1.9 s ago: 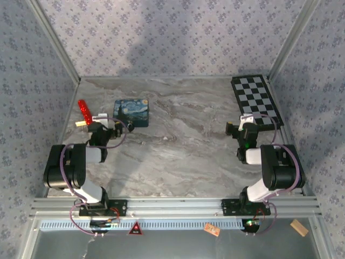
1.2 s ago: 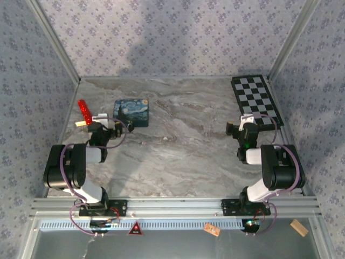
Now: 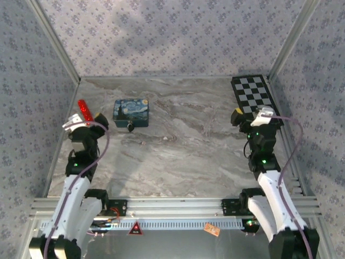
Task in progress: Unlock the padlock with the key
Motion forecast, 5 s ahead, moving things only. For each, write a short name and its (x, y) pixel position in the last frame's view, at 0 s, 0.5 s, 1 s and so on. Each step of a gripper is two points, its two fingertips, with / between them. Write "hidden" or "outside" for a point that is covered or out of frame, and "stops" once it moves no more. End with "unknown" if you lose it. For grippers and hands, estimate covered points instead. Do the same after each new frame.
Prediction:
robot's left gripper: (80, 126)/(98, 115) (92, 135)/(107, 123) (133, 144)/(147, 141) (139, 146)/(147, 144) (143, 142)/(149, 140) (141, 140)/(149, 140) (145, 139)/(149, 140) (148, 140)/(148, 140) (151, 126)/(155, 127) (153, 122)/(159, 122) (149, 125)/(157, 123)
robot's right gripper: (239, 109)/(259, 113) (230, 118)/(246, 125) (203, 128)/(221, 129) (202, 128)/(221, 128) (202, 128)/(221, 128) (203, 128)/(221, 128) (203, 128)/(221, 128) (203, 128)/(222, 128) (203, 128)/(222, 128) (204, 130)/(223, 130) (204, 132)/(223, 133)

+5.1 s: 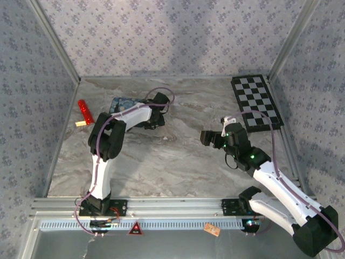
small metal key: hidden hidden hidden hidden hidden (179, 127) (183, 130) (183, 131) (183, 132) (183, 132) (189, 131)
robot's left gripper: (149, 126)/(158, 124) (153, 125)/(157, 124) (153, 123)/(154, 123) (154, 122)/(154, 122) (169, 118)/(169, 118) (178, 129)/(178, 129) (181, 131)/(181, 131) (183, 133)/(183, 133) (183, 134)/(183, 134) (184, 135)/(184, 135) (181, 131)/(187, 135)
robot's right gripper: (204, 133)/(222, 133) (204, 134)/(222, 135) (203, 135)/(222, 136) (202, 135)/(220, 136) (191, 139)/(203, 135) (185, 138)/(190, 133) (182, 139)/(184, 136) (183, 137)/(185, 135) (183, 137)/(185, 135) (184, 136)/(185, 136) (189, 133)/(189, 133)

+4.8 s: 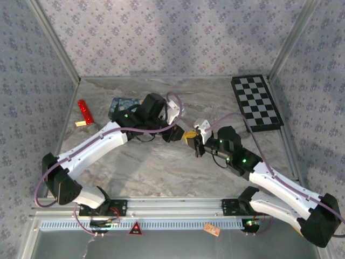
small metal key: (184, 132) (196, 129) (189, 132) (186, 135) (185, 137) (184, 140) (182, 141) (183, 141) (183, 142) hidden hidden
robot's left gripper: (183, 134)/(184, 135) (176, 131)/(183, 137) (182, 136)/(185, 144) (184, 143)/(184, 152) (181, 139)/(182, 150) (182, 143)/(182, 152) (183, 147)/(183, 149) (182, 147)/(182, 151) (182, 148)/(182, 150) (182, 148)/(182, 149) (182, 141)/(182, 141)
robot's right gripper: (185, 136)/(185, 135) (198, 128)/(199, 128) (189, 135)/(190, 134) (187, 138)/(187, 138) (189, 138)/(189, 138) (185, 142)/(185, 141) (183, 144)/(184, 143) (184, 143)/(184, 143) (184, 144)/(184, 143) (184, 144)/(184, 144) (184, 148)/(191, 135)

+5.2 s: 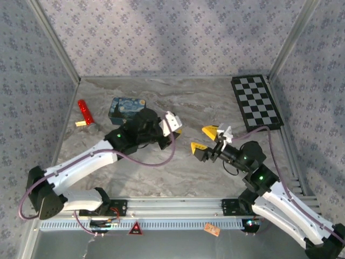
small metal key: hidden hidden hidden hidden hidden hidden hidden (178, 125) (180, 126) (183, 128) (188, 128)
robot's left gripper: (180, 131)/(180, 131) (174, 134)/(174, 134) (158, 138)/(158, 138) (152, 140)/(152, 140) (158, 140)/(158, 140) (181, 128)/(181, 128) (180, 123)/(180, 123) (177, 124)/(177, 124) (178, 126)/(178, 126) stops
robot's right gripper: (192, 142)/(202, 130) (206, 124)/(213, 129) (213, 129)/(221, 136) (213, 129)/(221, 137) (208, 133)/(214, 140) (189, 131)/(193, 136) (190, 127)/(192, 131) (191, 125)/(192, 129) (186, 127)/(188, 130) (184, 128)/(186, 131) (184, 130)/(185, 131)

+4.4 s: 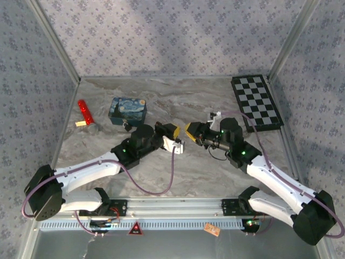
blue Starry Night tin box: (128, 112) (128, 112) (128, 112) (128, 112) (128, 112) (128, 112) (128, 111) (130, 111) (140, 117) (150, 123) (153, 125)
small black padlock: (127, 126) hidden hidden hidden hidden hidden (127, 126) (128, 126) (136, 132) (144, 138) hidden
small metal key: (182, 128) (187, 128) (192, 129) (197, 129) (194, 131) (192, 133) (190, 134) (190, 134) (195, 133) (201, 132) (201, 133)
robot's left gripper: (179, 128)/(179, 128) (179, 128)/(179, 128) (179, 125)/(179, 135) (138, 102)/(156, 117) (101, 114)/(119, 107) (108, 114)/(124, 106) (106, 111)/(122, 105) (115, 106)/(130, 101) (134, 110)/(151, 108) (129, 121)/(146, 117) (136, 138)/(153, 141)
robot's right gripper: (185, 128)/(186, 131) (184, 129)/(185, 131) (187, 131)/(187, 132) (198, 131)/(199, 131) (194, 133)/(194, 133) (193, 136)/(193, 136) (193, 136)/(193, 136) (193, 135)/(193, 136) (200, 133)/(201, 133) (205, 133)/(206, 133) (203, 136)/(204, 136)

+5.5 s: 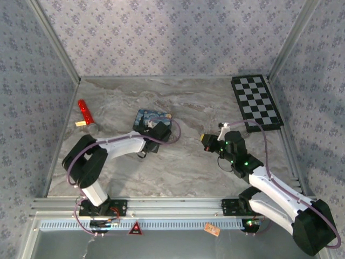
blue Starry Night tin box: (153, 125) (153, 125) (153, 125) (154, 120) (155, 116) (155, 118) (155, 121) stops
small black padlock: hidden hidden hidden hidden (157, 133) hidden hidden (153, 140) hidden hidden hidden
small metal key: (199, 134) (200, 134) (201, 135) (192, 139) (185, 141) (186, 139) (186, 137) (191, 136) stops
robot's left gripper: (141, 141)/(152, 144) (145, 138)/(151, 140) (148, 139)/(150, 140) (153, 137)/(155, 137) (157, 130)/(158, 129) (157, 129)/(158, 128) (152, 131)/(154, 131) (150, 136)/(152, 136) (149, 139)/(157, 140) (145, 140)/(158, 141) (149, 139)/(159, 139)
robot's right gripper: (202, 136)/(202, 136) (203, 136)/(203, 136) (203, 137)/(203, 137) (199, 139)/(199, 139) (186, 143)/(187, 143) (180, 143)/(180, 143) (184, 140)/(184, 140) (194, 138)/(194, 138) stops

